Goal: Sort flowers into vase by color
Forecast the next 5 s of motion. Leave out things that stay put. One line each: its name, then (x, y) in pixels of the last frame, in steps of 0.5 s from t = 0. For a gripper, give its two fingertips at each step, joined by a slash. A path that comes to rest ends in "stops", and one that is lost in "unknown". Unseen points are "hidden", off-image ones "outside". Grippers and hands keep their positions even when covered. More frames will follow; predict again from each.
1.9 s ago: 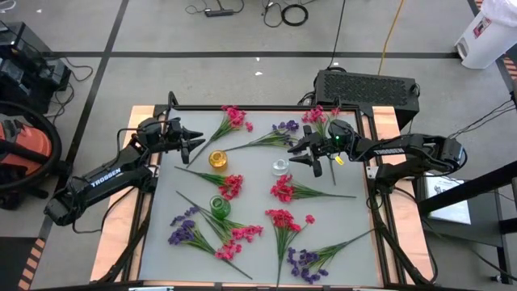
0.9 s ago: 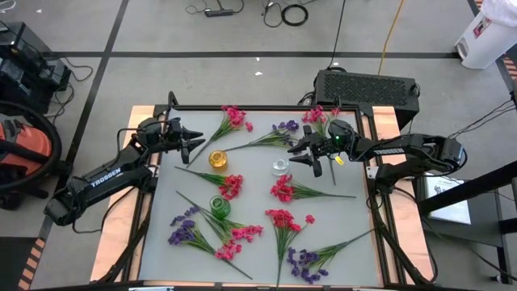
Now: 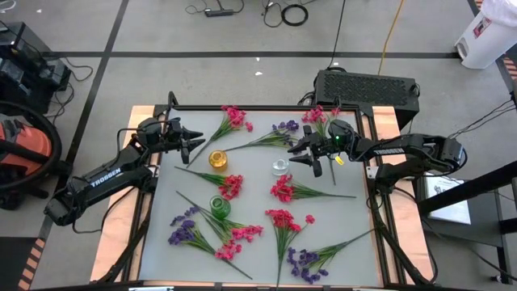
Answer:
robot's left gripper: (203, 134)/(205, 140) (203, 134)/(205, 140) (203, 134)/(205, 140) (203, 134)/(205, 140) (203, 129)/(205, 135) (204, 143)/(201, 149) (208, 160)/(204, 168) (214, 189)/(210, 198) (218, 225)/(214, 235) (220, 243)/(217, 253) (220, 244)/(216, 253)

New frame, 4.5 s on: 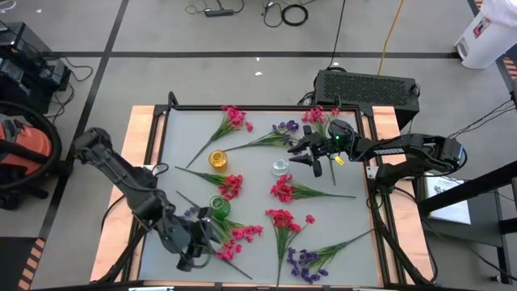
purple flower bunch: (197, 239) (197, 239) (197, 239) (197, 239) (198, 239) (199, 238) (199, 239) (200, 243) (206, 246) (204, 215) (206, 190)
robot's left gripper: (220, 243)/(217, 253) (220, 244)/(216, 253) (213, 245)/(210, 253) (207, 240)/(205, 248) (207, 246)/(205, 255) (207, 242)/(205, 250) (207, 245)/(206, 247) (205, 252)/(204, 253) (221, 248)/(221, 249) (210, 213)/(210, 214) (214, 195)/(213, 196)

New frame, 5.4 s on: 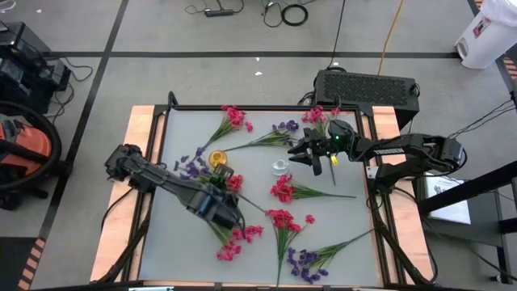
purple flower bunch: (211, 178) (217, 165) (224, 152) (230, 143) (235, 142) (241, 138) (248, 126) (255, 117) (264, 127) (271, 142) (273, 146)
robot's left gripper: (218, 181)/(218, 182) (219, 161)/(218, 162) (223, 149)/(223, 149) (248, 147)/(248, 148) (255, 148)/(255, 149) (256, 148)/(254, 153) (247, 138)/(246, 145) (228, 137)/(234, 147) (244, 149)/(249, 161) (266, 148)/(269, 162) (285, 151)/(286, 165)
robot's right gripper: (288, 158)/(287, 153) (278, 169)/(276, 162) (269, 163)/(269, 154) (271, 171)/(271, 163) (271, 170)/(271, 164) (271, 167)/(271, 166) (275, 156)/(275, 156) (286, 135)/(286, 135) (283, 151)/(283, 151) (283, 154)/(283, 154) (281, 158)/(281, 158)

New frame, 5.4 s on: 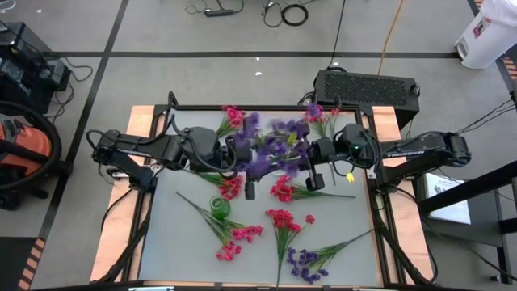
purple flower bunch: (275, 147) (269, 148) (250, 145) (230, 142) (210, 139) (189, 136) (188, 136) (194, 136) (199, 137) stops
robot's left gripper: (286, 148)/(287, 162) (286, 152)/(286, 159) (280, 151)/(280, 152) (250, 143)/(251, 144) (224, 138)/(224, 139) (202, 136)/(202, 137) (205, 135)/(205, 136) (213, 137)/(214, 137) (213, 139)/(214, 140) (214, 141)/(214, 142) (211, 139)/(216, 145)
robot's right gripper: (277, 161)/(277, 161) (276, 163)/(275, 162) (275, 163)/(274, 158) (291, 166)/(289, 154) (317, 167)/(314, 154) (322, 172)/(320, 160) (315, 174)/(314, 163) stops

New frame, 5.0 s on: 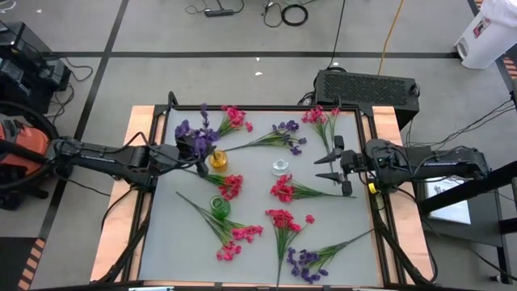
purple flower bunch: (200, 139) (195, 137) (190, 135) stops
robot's left gripper: (211, 138)/(216, 146) (203, 140)/(208, 150) (177, 145)/(184, 153) (165, 154)/(171, 161) (196, 184)/(195, 194) (223, 200)/(221, 212) (237, 206)/(234, 220) stops
robot's right gripper: (315, 175)/(314, 164) (316, 176)/(314, 165) (316, 176)/(314, 165) (316, 177)/(315, 166) (323, 190)/(320, 181) (330, 208)/(324, 199) (334, 227)/(328, 218) (335, 242)/(329, 234) (340, 251)/(335, 242) (342, 255)/(337, 246) (339, 251)/(337, 247)

